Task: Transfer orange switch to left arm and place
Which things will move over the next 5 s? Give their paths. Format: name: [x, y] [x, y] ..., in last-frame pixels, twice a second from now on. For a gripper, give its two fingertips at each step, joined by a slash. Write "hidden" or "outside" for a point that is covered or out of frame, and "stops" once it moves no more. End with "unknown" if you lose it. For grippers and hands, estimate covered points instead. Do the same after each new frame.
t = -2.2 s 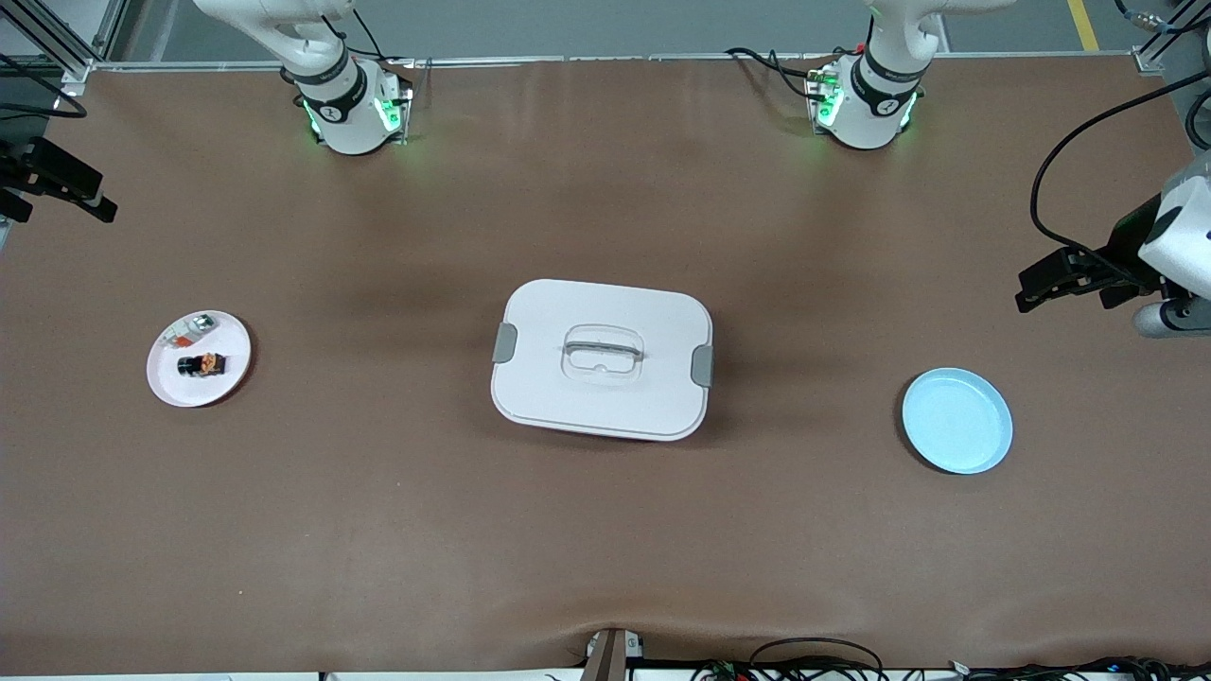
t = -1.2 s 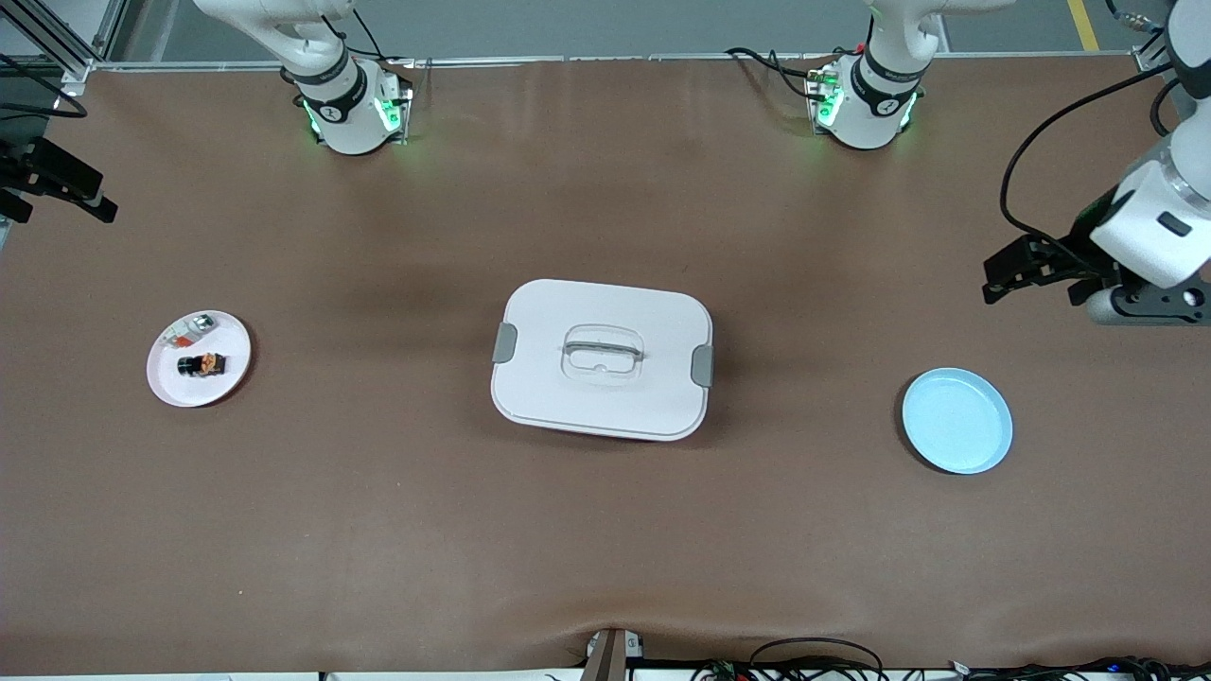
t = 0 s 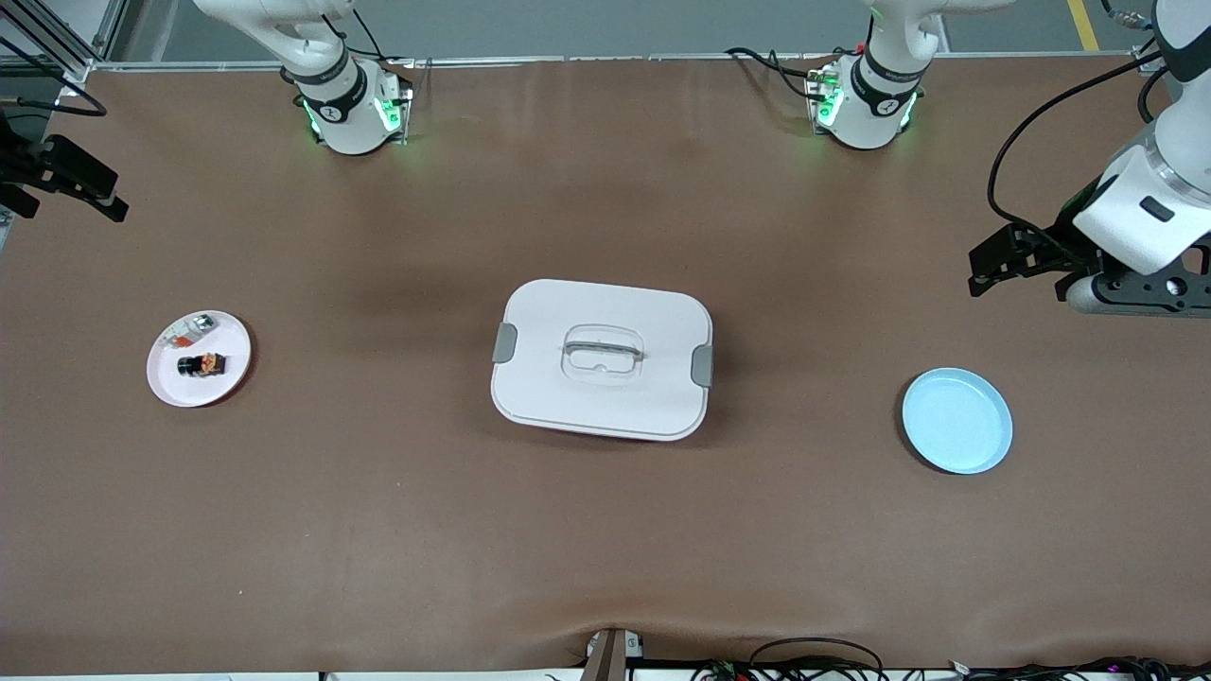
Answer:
robot's right gripper: [39, 211]/[122, 215] [39, 211]/[121, 215] [39, 211]/[122, 215] [46, 210]/[128, 216] [25, 211]/[106, 217] [57, 247]/[133, 252] [76, 280]/[150, 285] [98, 306]/[165, 307] [124, 345]/[184, 341] [146, 362]/[201, 358] [158, 368]/[211, 364]

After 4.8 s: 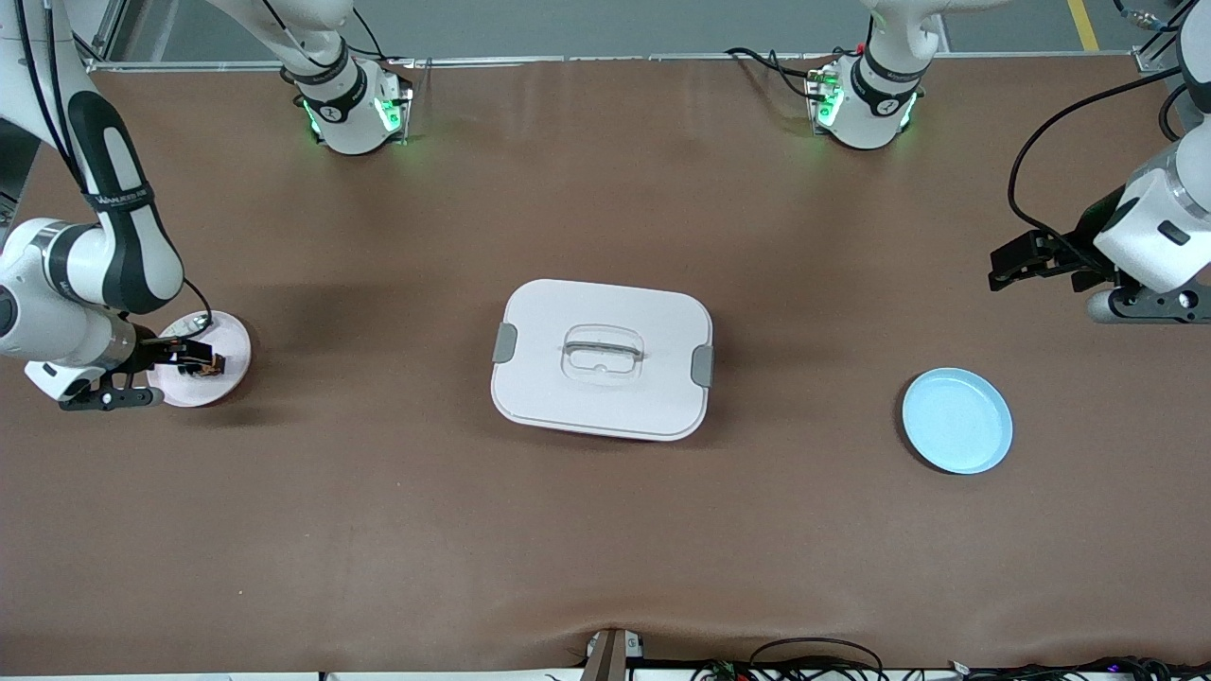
orange and black switch: [201, 365] [201, 365] [201, 365] [201, 365] [201, 365] [202, 362] [205, 353] [208, 343] [241, 332] [289, 328] [347, 323]
robot's left gripper: [994, 284]/[1070, 285] [989, 276]/[1066, 277] [992, 275]/[1068, 276] [1001, 278]/[1077, 278] [999, 278]/[1075, 279] [1006, 279]/[1083, 279] [1007, 279]/[1083, 279] [988, 273]/[1061, 275] [931, 252]/[996, 263] [844, 227]/[899, 246] [747, 235]/[797, 259]
robot's right gripper: [150, 363]/[204, 360] [164, 371]/[215, 367] [165, 372]/[216, 367] [170, 368]/[220, 363] [178, 367]/[220, 362] [180, 367]/[217, 363] [161, 359]/[199, 356] [186, 340]/[223, 342] [225, 319]/[261, 330] [275, 309]/[309, 328] [336, 303]/[367, 329]

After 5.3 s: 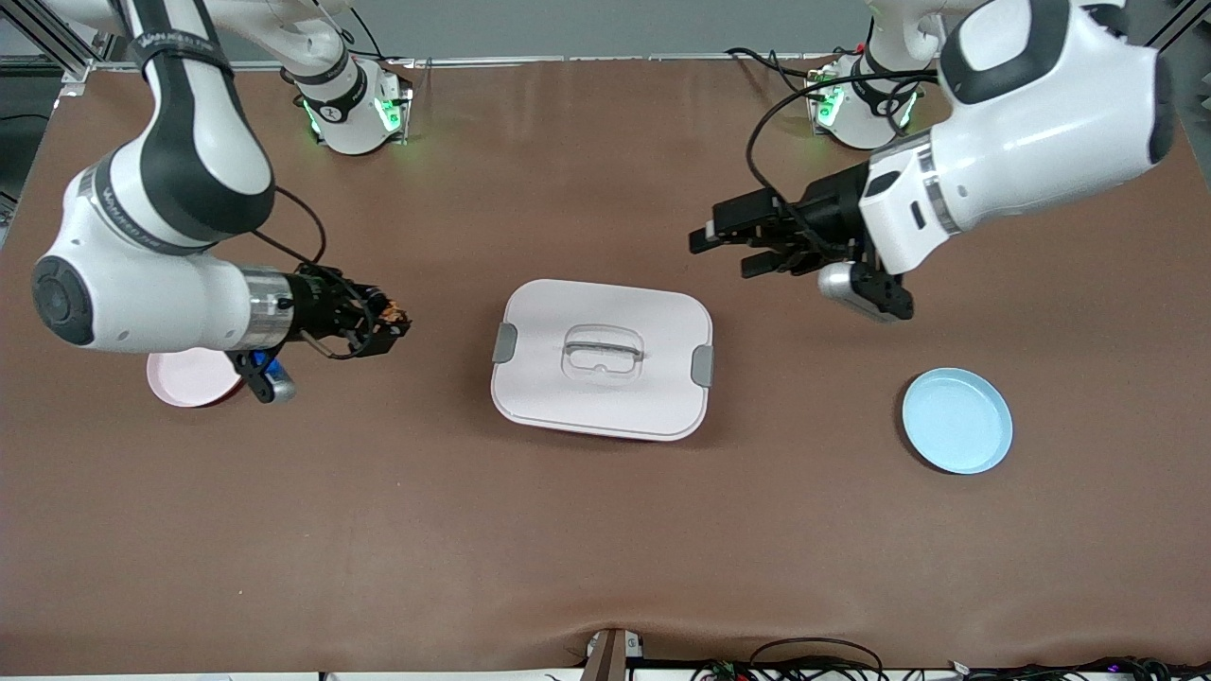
orange and black switch: [384, 320] [460, 318] [515, 326] [546, 341] [559, 353] [561, 357] [562, 359] [564, 361] [587, 363] [653, 352] [738, 334]
robot's left gripper: [689, 245]/[737, 268] [615, 279]/[661, 295] [575, 309]/[619, 319] [547, 309]/[593, 325] [550, 337]/[596, 355] [542, 340]/[588, 357] [544, 349]/[562, 356] [544, 350]/[562, 356] [558, 355]/[576, 363] [639, 340]/[659, 348] [722, 320]/[745, 328]
robot's right gripper: [378, 293]/[407, 326] [462, 285]/[486, 325] [518, 285]/[535, 333] [556, 306]/[569, 356] [565, 317]/[577, 367] [566, 320]/[578, 370] [567, 322]/[578, 372] [566, 322]/[578, 373] [545, 317]/[561, 384] [460, 312]/[486, 375] [357, 305]/[395, 358]

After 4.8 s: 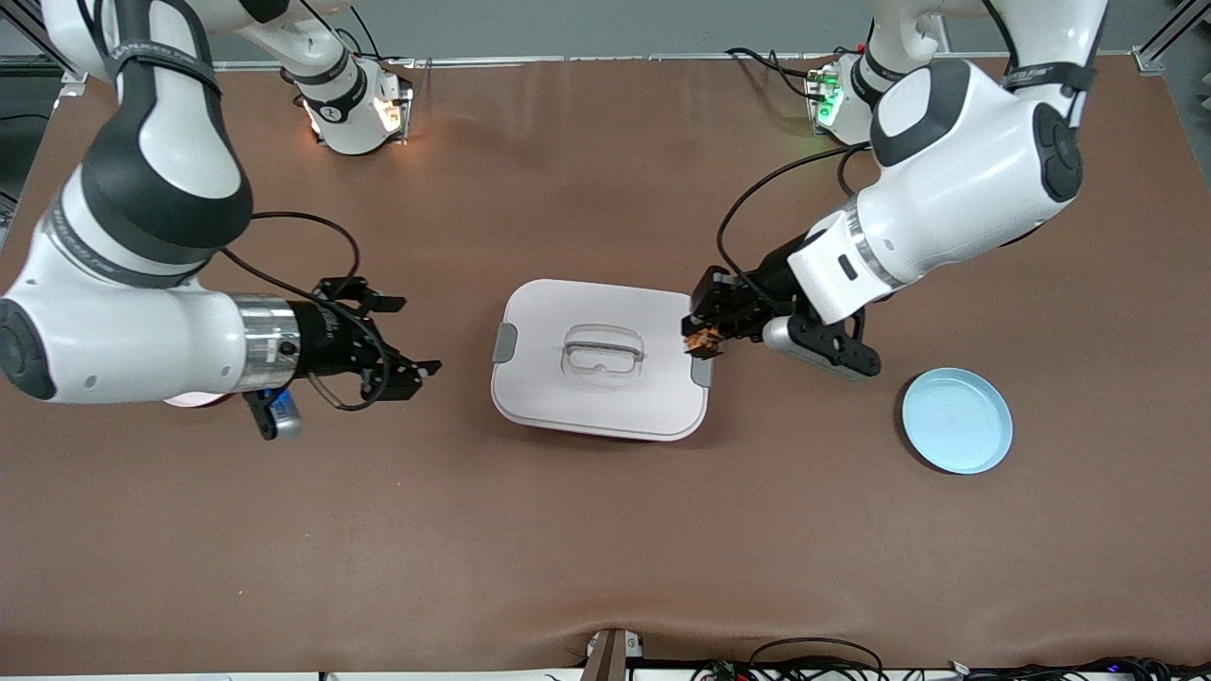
orange and black switch: [700, 342] [791, 326] [887, 314] [964, 312] [1008, 310] [1010, 321] [1002, 348] [994, 376] [984, 392] [979, 395] [973, 400]
robot's left gripper: [683, 329]/[704, 337] [774, 309]/[798, 315] [873, 303]/[898, 306] [942, 304]/[967, 303] [987, 312]/[1008, 303] [1012, 323]/[1025, 303] [1003, 369]/[1006, 347] [1002, 394]/[1003, 373] [988, 408]/[988, 387] [981, 410]/[981, 390] [985, 417]/[984, 398]
robot's right gripper: [405, 306]/[438, 364] [318, 301]/[363, 348] [253, 309]/[311, 332] [215, 322]/[279, 328] [170, 330]/[238, 327] [149, 329]/[219, 325] [139, 344]/[210, 340] [110, 347]/[182, 345] [22, 324]/[98, 330] [4, 312]/[82, 319] [16, 295]/[92, 300]

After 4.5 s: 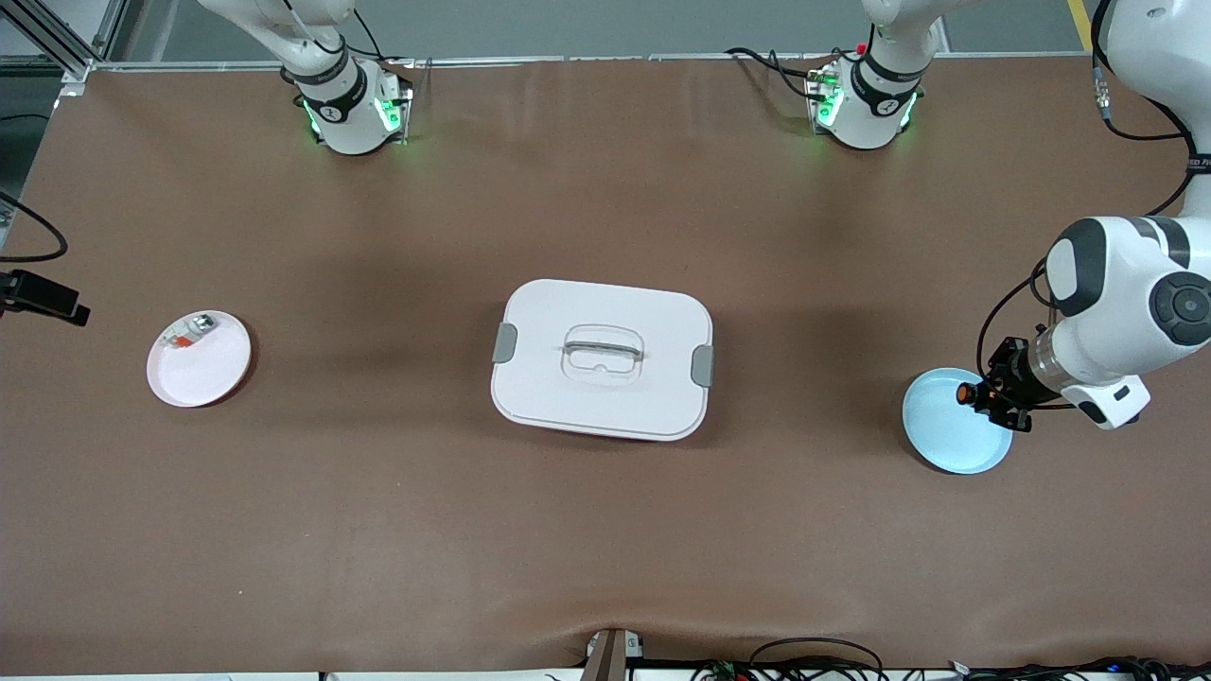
orange and black switch: [978, 395] [973, 400] [967, 405] stops
robot's left gripper: [982, 411]/[981, 391] [984, 417]/[984, 398] [969, 418]/[969, 399] [964, 420]/[965, 402] [959, 423]/[960, 405] [959, 422]/[960, 405] [959, 423]/[960, 405] [965, 441]/[967, 393] [984, 449]/[983, 399] [985, 445]/[986, 393] [966, 431]/[990, 387]
robot's right gripper: [4, 310]/[83, 317] [17, 293]/[92, 298] [28, 277]/[103, 280] [30, 276]/[105, 280] [31, 265]/[109, 266] [38, 255]/[116, 256] [41, 251]/[120, 251] stops

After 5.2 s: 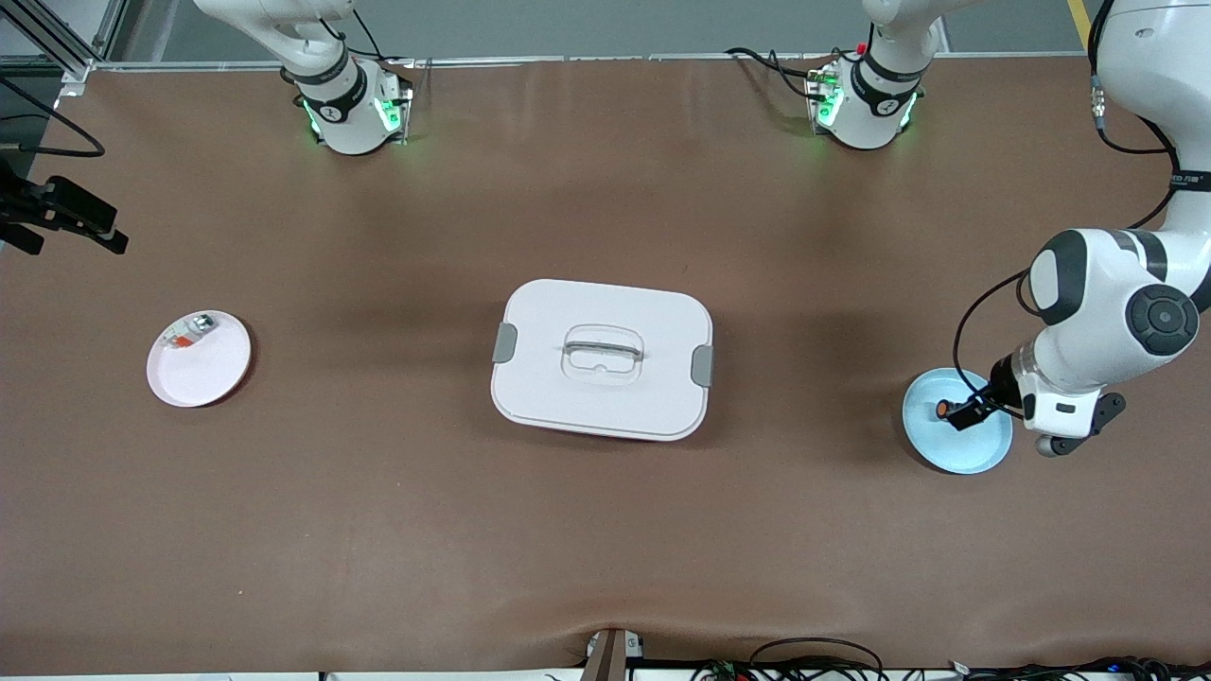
robot's left gripper: [951, 418]/[991, 388] [934, 406]/[988, 399] [966, 405]/[1026, 402] [997, 391]/[1064, 388] [1015, 373]/[1086, 369] [1003, 368]/[1075, 364] [996, 368]/[1068, 365] [1007, 361]/[1082, 357] [1013, 355]/[1089, 351] [1006, 335]/[1081, 331] [1012, 292]/[1090, 289]

